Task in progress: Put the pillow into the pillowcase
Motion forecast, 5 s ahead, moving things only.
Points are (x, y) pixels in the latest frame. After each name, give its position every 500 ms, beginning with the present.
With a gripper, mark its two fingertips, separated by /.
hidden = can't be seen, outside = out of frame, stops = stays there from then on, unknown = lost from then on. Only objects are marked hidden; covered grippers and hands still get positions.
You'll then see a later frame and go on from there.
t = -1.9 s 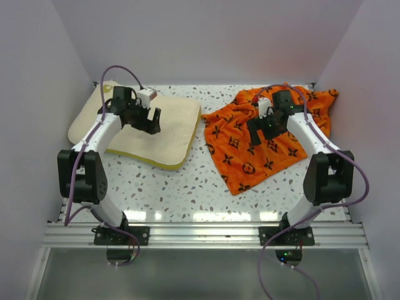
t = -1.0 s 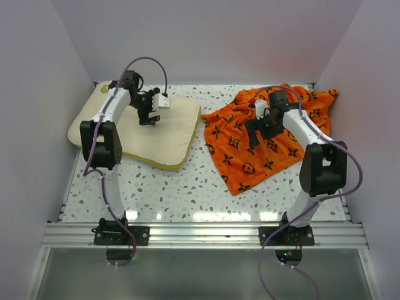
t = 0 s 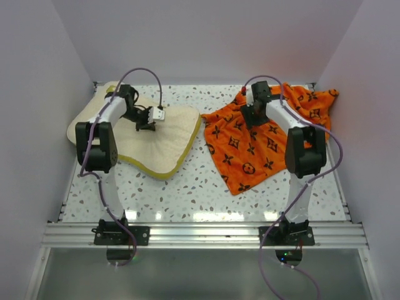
cream pillow with yellow edge: (136, 130) (135, 132) (135, 133) (135, 133) (146, 137) (165, 143) (186, 151) (199, 147) (207, 141) (204, 132) (204, 129)
orange patterned pillowcase: (262, 133) (262, 134) (261, 137) (260, 140) (260, 141) (261, 141) (262, 141) (265, 139) (267, 136) (269, 133) (270, 131)
robot's left gripper: (156, 130)/(156, 130) (151, 132)/(151, 132) (151, 134)/(151, 134) (151, 134)/(151, 134) (151, 133)/(151, 133) (166, 126)/(166, 126) (200, 149)/(200, 149) (222, 145)/(222, 145) (227, 143)/(227, 143) (221, 117)/(221, 117) (228, 117)/(229, 118)
robot's right gripper: (248, 128)/(258, 125) (248, 130)/(248, 130) (244, 143)/(251, 140) (249, 133)/(250, 133) (250, 141)/(253, 140) (263, 124)/(263, 124) (272, 121)/(272, 121) (270, 119)/(270, 119) (265, 126)/(266, 126) (261, 132)/(262, 132) (253, 132)/(256, 131)

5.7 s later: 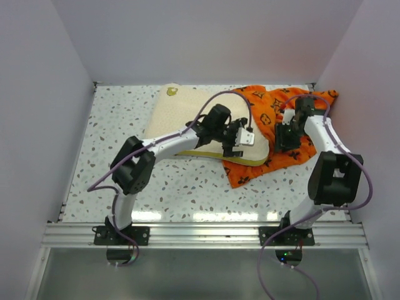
cream pillow with yellow edge: (204, 125) (203, 122) (199, 117) (201, 117) (208, 119) (212, 121) (211, 122) (211, 121) (209, 121) (197, 121) (186, 127)
orange patterned pillowcase: (272, 129) (270, 128) (268, 127) (269, 125) (273, 122) (276, 123) (276, 125) (276, 125) (273, 126) (263, 129) (253, 134)
robot's left gripper: (245, 133)/(242, 154) (239, 144)/(239, 144) (231, 139)/(231, 139) (235, 132)/(235, 132) (247, 131)/(247, 131) (248, 130)/(252, 132) (202, 114)/(210, 127) (235, 163)/(229, 180) (230, 162)/(230, 162) (186, 170)/(186, 170) (165, 151)/(161, 165)
robot's right gripper: (274, 152)/(282, 152) (265, 159)/(271, 159) (258, 147)/(267, 148) (261, 142)/(261, 142) (252, 147)/(252, 147) (241, 144)/(242, 144) (245, 151)/(245, 151) (246, 147)/(246, 147) (247, 147)/(247, 147) (226, 155)/(226, 155) (223, 150)/(231, 146)

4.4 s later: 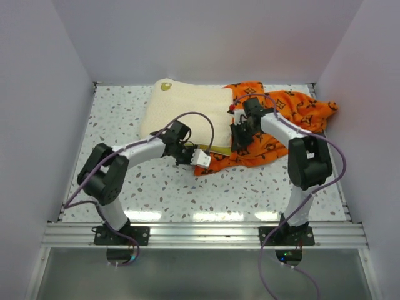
cream pillow with yellow edge: (202, 119) (186, 127) (186, 126) (187, 126) (188, 126) (190, 128) (195, 139) (195, 143) stops
orange patterned pillowcase: (267, 127) (253, 134) (253, 134) (254, 132) (256, 131) (257, 129) (257, 145) (258, 151) stops
robot's left gripper: (194, 164)/(194, 164) (164, 165)/(161, 177) (184, 119)/(185, 138) (198, 146)/(198, 149) (204, 145)/(204, 145) (211, 138)/(211, 138) (211, 155)/(213, 158) (190, 97)/(197, 111) (189, 99)/(198, 113) (189, 94)/(198, 108) (197, 106)/(201, 119)
robot's right gripper: (233, 150)/(233, 150) (222, 159)/(227, 156) (228, 116)/(235, 113) (228, 154)/(235, 152) (226, 151)/(235, 148) (216, 146)/(216, 146) (211, 165)/(213, 164) (227, 96)/(241, 93) (222, 114)/(231, 111) (224, 109)/(233, 107) (225, 110)/(225, 110)

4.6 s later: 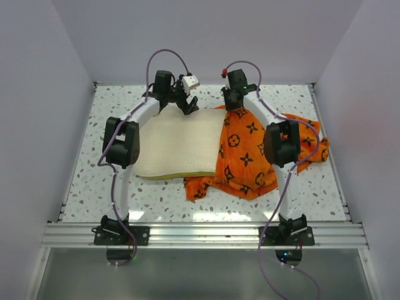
cream pillow with yellow edge: (195, 143) (195, 146) (194, 148) (194, 150) (191, 148) (190, 147) (190, 147) (193, 139) (198, 133) (201, 130) (203, 123)
orange patterned pillowcase: (258, 151) (255, 151) (252, 151) (250, 152) (245, 148) (244, 146) (243, 144) (240, 126) (240, 119) stops
robot's left gripper: (191, 94)/(199, 109) (198, 110)/(200, 120) (202, 117)/(202, 117) (202, 107)/(202, 107) (179, 105)/(187, 107) (174, 126)/(179, 147) (180, 159)/(182, 180) (195, 157)/(195, 157) (202, 150)/(202, 150) (204, 141)/(204, 141) (210, 123)/(210, 123)
robot's right gripper: (227, 109)/(230, 108) (223, 110)/(224, 110) (207, 106)/(208, 106) (190, 98)/(190, 98) (176, 99)/(186, 96) (211, 137)/(223, 130) (222, 159)/(233, 153) (220, 131)/(233, 125) (225, 163)/(238, 161) (228, 154)/(229, 154) (200, 170)/(200, 170)

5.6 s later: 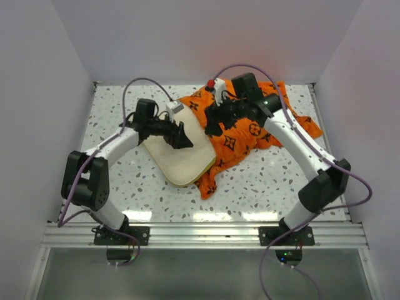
cream pillow with yellow edge: (204, 132) (201, 133) (201, 133) (202, 132) (209, 132) (213, 133) (211, 135) (209, 136) (207, 137) (207, 133) (209, 126)
orange patterned pillowcase: (242, 124) (242, 124) (242, 124) (242, 124) (243, 125) (236, 123) (229, 122) (228, 121) (227, 121) (227, 120) (228, 117)
robot's left gripper: (185, 136)/(193, 145) (151, 118)/(165, 124) (151, 117)/(165, 124) (155, 121)/(168, 124) (177, 119)/(177, 119) (178, 119)/(178, 119) (156, 118)/(168, 120) (200, 146)/(209, 166) (211, 166)/(219, 186) (212, 166)/(213, 166) (213, 154)/(213, 154)
robot's right gripper: (205, 132)/(214, 122) (190, 118)/(200, 109) (181, 99)/(192, 93) (185, 105)/(185, 105) (174, 101)/(174, 101) (162, 111)/(162, 111) (193, 120)/(203, 117) (240, 165)/(255, 169) (228, 164)/(239, 169) (225, 164)/(237, 169) (228, 166)/(228, 166)

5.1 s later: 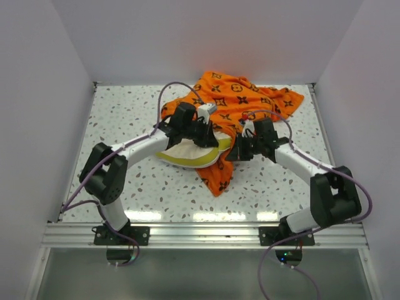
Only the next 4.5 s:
cream pillow with yellow edge: (210, 124) (215, 119) (210, 129) (204, 137) (204, 137) (204, 137) (208, 133) (216, 121) (207, 126) (204, 132)
orange patterned pillowcase: (229, 116) (234, 115) (233, 120) (231, 124) (231, 124) (231, 124) (230, 120) (223, 109) (207, 106) (205, 111)
robot's left gripper: (218, 144)/(218, 144) (232, 109)/(232, 109) (220, 136)/(231, 146) (153, 140)/(164, 149) (146, 135)/(160, 140) (148, 138)/(161, 140) (163, 142)/(164, 142) (184, 117)/(184, 117) (176, 140)/(175, 137) (144, 140)/(155, 142)
robot's right gripper: (225, 160)/(226, 160) (219, 146)/(219, 146) (226, 166)/(227, 166) (213, 141)/(226, 129) (177, 121)/(190, 110) (164, 118)/(177, 107) (166, 117)/(167, 117) (160, 94)/(161, 94) (161, 134)/(163, 133) (199, 140)/(211, 128)

